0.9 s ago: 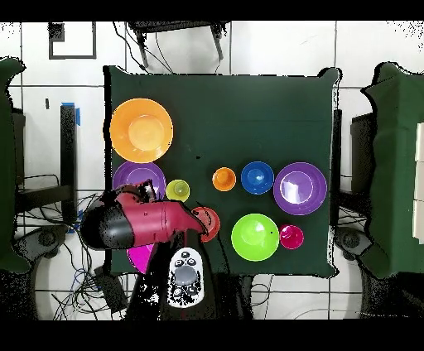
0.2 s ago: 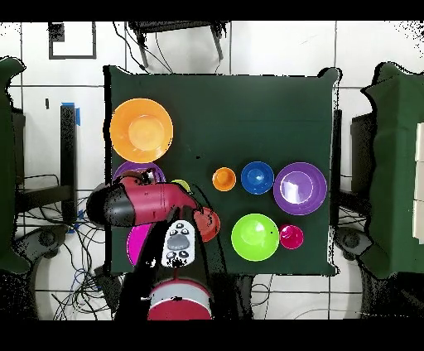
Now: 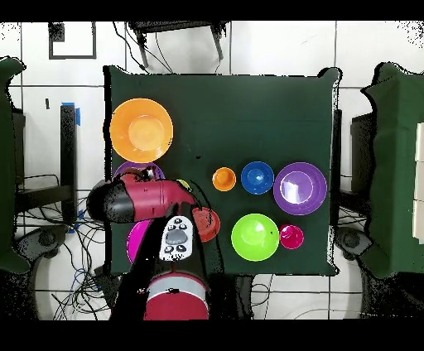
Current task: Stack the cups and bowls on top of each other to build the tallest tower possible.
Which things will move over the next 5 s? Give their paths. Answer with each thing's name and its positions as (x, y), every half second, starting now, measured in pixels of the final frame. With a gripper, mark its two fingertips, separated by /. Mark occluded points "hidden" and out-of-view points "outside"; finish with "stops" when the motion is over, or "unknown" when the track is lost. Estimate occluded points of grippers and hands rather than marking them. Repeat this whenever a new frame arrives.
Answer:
large orange bowl: (141, 130) (141, 130) (141, 130) (141, 130) (138, 131) (140, 125) (145, 122) (153, 122) (159, 121) stops
gripper: (139, 169)/(151, 166) (145, 151)/(158, 150) (135, 140)/(149, 140) (132, 142)/(145, 142) (139, 143)/(150, 142) (141, 130)/(153, 129) (147, 127)/(158, 126) (160, 125)/(172, 123) (173, 118)/(185, 116) (185, 114)/(196, 111) (189, 118)/(201, 115)

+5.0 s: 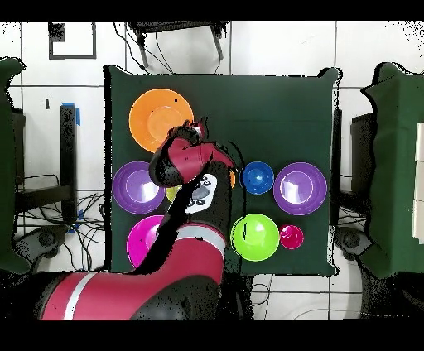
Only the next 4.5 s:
large orange bowl: (161, 121) (161, 121) (161, 121) (160, 123) (160, 134) (159, 129) (164, 123) stops
gripper: (189, 122)/(200, 119) (181, 140)/(193, 137) (167, 141)/(180, 138) (163, 144)/(175, 142) (163, 145)/(174, 143) (164, 141)/(174, 139) (174, 136)/(185, 134) (189, 123)/(201, 120) (197, 121)/(209, 118) (190, 127)/(201, 124)

